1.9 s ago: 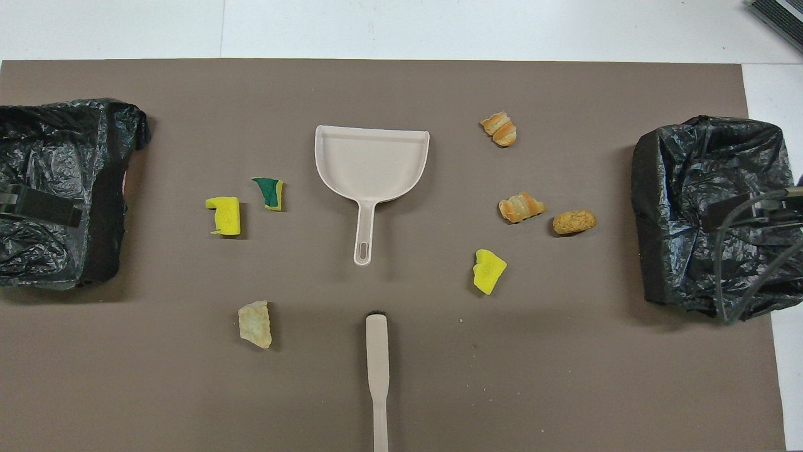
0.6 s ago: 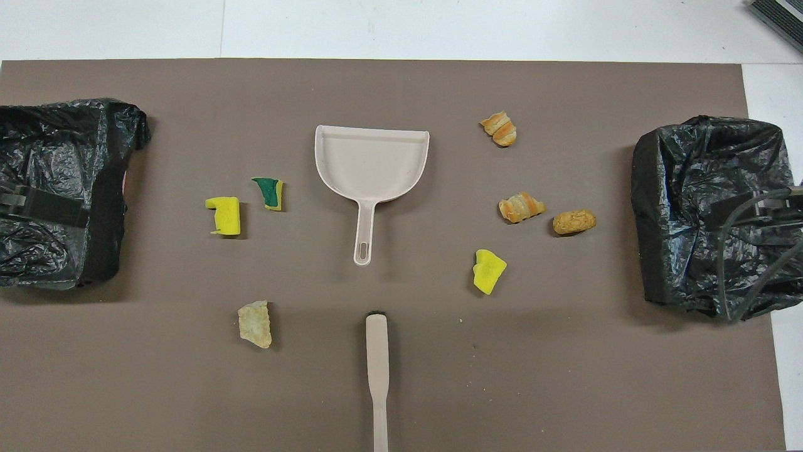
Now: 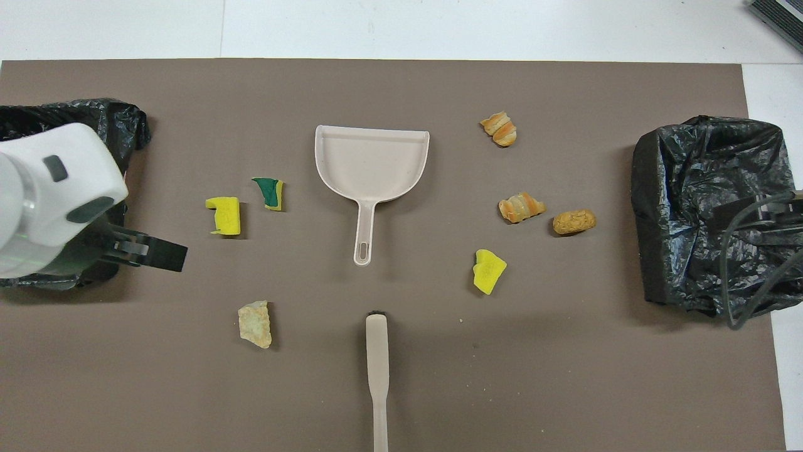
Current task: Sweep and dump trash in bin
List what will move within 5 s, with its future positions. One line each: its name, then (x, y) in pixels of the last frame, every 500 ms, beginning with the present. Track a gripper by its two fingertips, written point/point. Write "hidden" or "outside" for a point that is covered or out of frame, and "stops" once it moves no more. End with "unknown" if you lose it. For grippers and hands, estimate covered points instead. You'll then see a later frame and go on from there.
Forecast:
beige hand brush: (378, 387) (378, 387) (378, 387) (378, 387) (378, 387) (378, 387) (377, 387) (366, 386) (312, 368) (246, 352) (221, 358)
robot's left gripper: (173, 256)/(102, 242) (283, 321)/(216, 308) (345, 373)/(284, 362) (382, 402)/(328, 392) (403, 423)/(355, 414) (402, 437)/(359, 430) (393, 439)/(374, 437) (370, 425)/(356, 424) (317, 411)/(301, 411) (261, 395)/(244, 399) (248, 395)/(233, 403)
robot's right gripper: (784, 224)/(713, 226) (783, 225)/(713, 226) (775, 227)/(705, 229) (670, 224)/(609, 232) (533, 215)/(480, 223) (457, 218)/(408, 224) (402, 220)/(355, 223) (377, 235)/(343, 238) (380, 231)/(356, 233) (376, 233)/(361, 234) (379, 226)/(363, 229)

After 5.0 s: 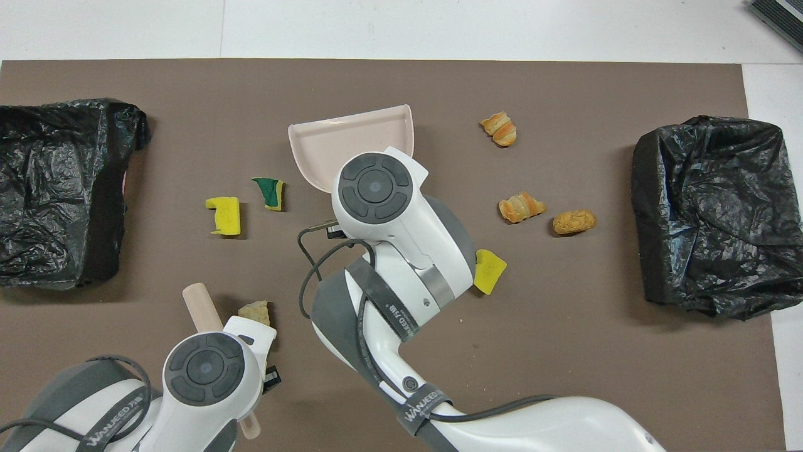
beige dustpan: (359, 168) (386, 184) (404, 210) (419, 237) (426, 254) (424, 261) (418, 262) (412, 262) stops
beige hand brush: (221, 358) (235, 346) (237, 317) (234, 287) (218, 266) (204, 253) (227, 259) (278, 277) (327, 293) (305, 305) (266, 321)
notched yellow sponge piece: (225, 215) (225, 215) (225, 215) hidden (225, 215) (229, 216) (261, 228) (315, 250) (367, 266) (360, 250) (362, 249)
green and yellow sponge piece: (269, 192) (269, 192) (269, 192) (269, 192) (269, 192) (269, 192) (275, 194) (286, 197) stops
pale bread chunk with striped crust: (255, 324) (259, 318) (261, 301) (269, 290) (272, 288) (271, 288) hidden hidden hidden hidden hidden
robot's left gripper: (248, 395)/(233, 403) (274, 372)/(263, 383) (280, 331)/(271, 343) (279, 293)/(271, 306) (257, 292)/(246, 302) (209, 287)/(195, 291) (213, 301)/(199, 299) (259, 315)/(245, 312) (328, 337)/(314, 334) (322, 342)/(307, 344) (288, 356)/(273, 363)
robot's right gripper: (379, 226)/(362, 229) (431, 227)/(416, 236) (463, 232)/(454, 246) (491, 233)/(488, 249) (494, 247)/(494, 263) (492, 247)/(493, 263) (486, 249)/(487, 265) (477, 249)/(478, 265) stops

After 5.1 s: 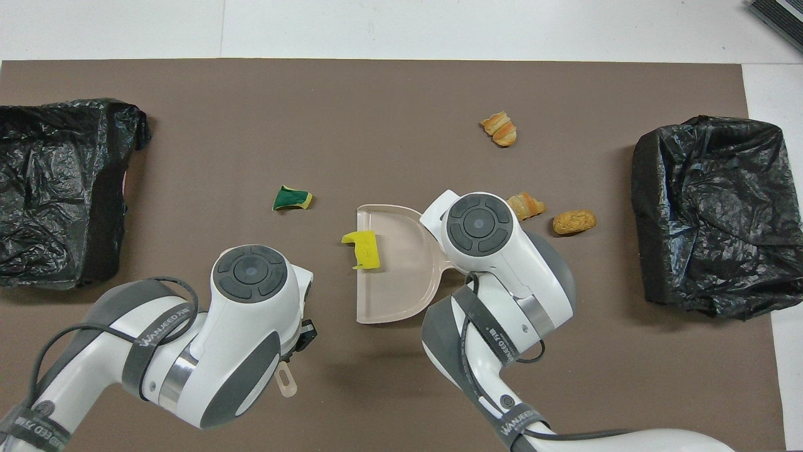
beige hand brush: (261, 323) (269, 311) (303, 295) (343, 288) (367, 280) (315, 243) (242, 211) (233, 223) (275, 256) (316, 283) (316, 292)
notched yellow sponge piece: (363, 249) (363, 249) (363, 249) (377, 239) (390, 231) (389, 231) (389, 231) (389, 231) (389, 231) (406, 242) (413, 243)
green and yellow sponge piece: (292, 198) (292, 198) (292, 198) (292, 198) (292, 198) (292, 198) (292, 198) (292, 198) (329, 224) (370, 254) (381, 258)
pale bread chunk with striped crust: hidden (297, 298) (328, 290) (363, 278) (387, 272) (388, 275) (388, 275) (388, 275) (388, 275) (392, 287) (394, 289)
robot's left gripper: (284, 356)/(270, 363) (281, 348)/(267, 356) (332, 326)/(320, 332) (377, 329)/(363, 332) (373, 313)/(358, 315) (281, 261)/(266, 260) (217, 245)/(204, 241) (233, 276)/(221, 270) (302, 328)/(290, 321) (327, 335)/(313, 331) (318, 337)/(302, 337)

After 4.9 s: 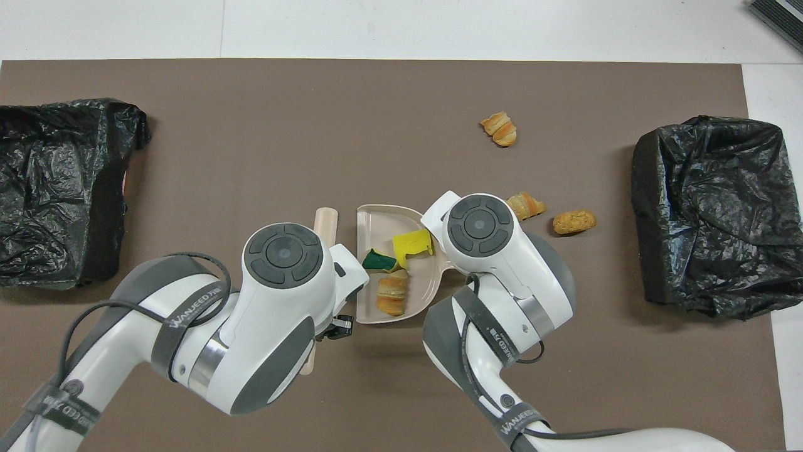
beige dustpan: (409, 262) (418, 246) (442, 229) (551, 210) (592, 216) (734, 240) (775, 210) (793, 187) (792, 188) (797, 190) (797, 194)
beige hand brush: (316, 289) (315, 306) (330, 339) (360, 390) stops
notched yellow sponge piece: (412, 246) (420, 229) (446, 211) (551, 192) (592, 194) (741, 214) (773, 186) (777, 165) (770, 166) (770, 173) (768, 180)
green and yellow sponge piece: (380, 261) (385, 245) (410, 229) (512, 209) (553, 216) (704, 234) (736, 205) (716, 181) (696, 181) stops
pale bread chunk with striped crust: (393, 291) (399, 276) (425, 262) (526, 247) (570, 252) (721, 271) (747, 246) (714, 223) (689, 222) stops
robot's left gripper: (318, 335)/(302, 334) (325, 353)/(309, 354) (350, 418)/(334, 419) (371, 445)/(356, 446) outside (380, 437)/(351, 439) (339, 323)/(288, 319) (253, 256)/(190, 244) (131, 232)/(58, 217) (115, 220)/(42, 204) (114, 221)/(41, 205)
robot's right gripper: (476, 251)/(477, 266) (487, 234)/(488, 250) (544, 209)/(545, 227) (639, 195)/(642, 214) (765, 206)/(771, 225) outside outside outside outside outside outside

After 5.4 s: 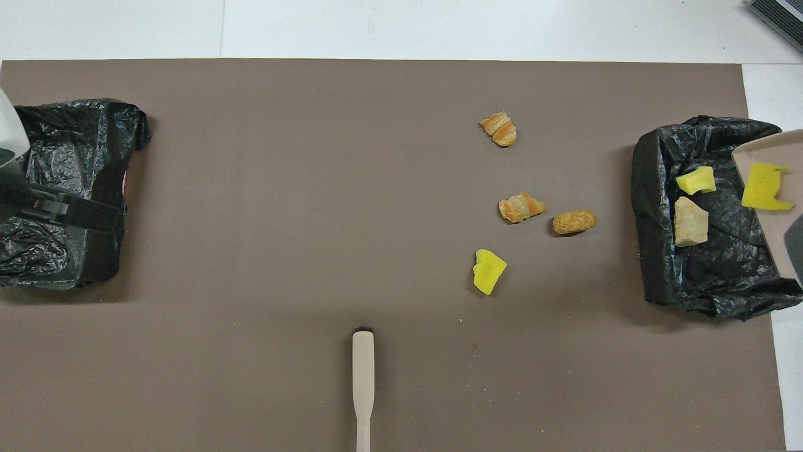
beige dustpan: (795, 198) (797, 197) (795, 199) (786, 208) (800, 177) (801, 173) (700, 207) (623, 182) (536, 172) (463, 175) (409, 179)
notched yellow sponge piece: (765, 186) (767, 183) (761, 184) (742, 192) (768, 198) (764, 191) (764, 191) hidden (764, 191) stops
robot's right gripper: outside outside outside outside outside outside outside (690, 217)/(678, 233) (581, 239)/(564, 246) (477, 243)/(459, 245) (399, 241)/(382, 242)

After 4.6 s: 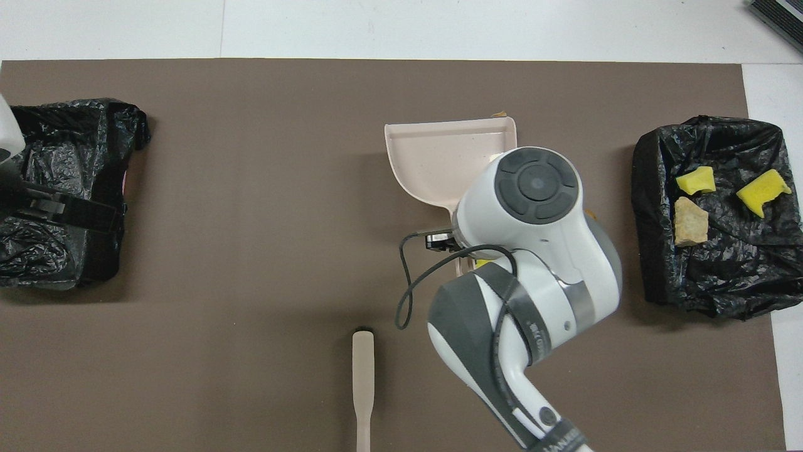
beige dustpan: (455, 176) (403, 179) (371, 191) (366, 198) stops
beige hand brush: (363, 395) (363, 395) (363, 395) (363, 395) (363, 395) hidden (363, 395) (363, 395) (370, 395) (371, 395) (387, 381)
robot's left gripper: (110, 220)/(37, 205) (110, 220)/(37, 205) (110, 220)/(37, 205) (110, 220)/(37, 205) (110, 220)/(37, 205) (125, 228)/(53, 211) (223, 212)/(160, 195) (327, 217)/(274, 205) (371, 239)/(323, 230) (379, 252)/(333, 245) (380, 252)/(348, 247)
robot's right gripper: (469, 243)/(451, 244) (393, 242)/(377, 242) (376, 251)/(360, 251) (375, 264)/(336, 266) (382, 296)/(333, 299) (376, 390)/(326, 387) (392, 447)/(343, 442) (387, 450)/(350, 446) (374, 448)/(361, 447) (374, 443)/(360, 441) (415, 403)/(401, 400)

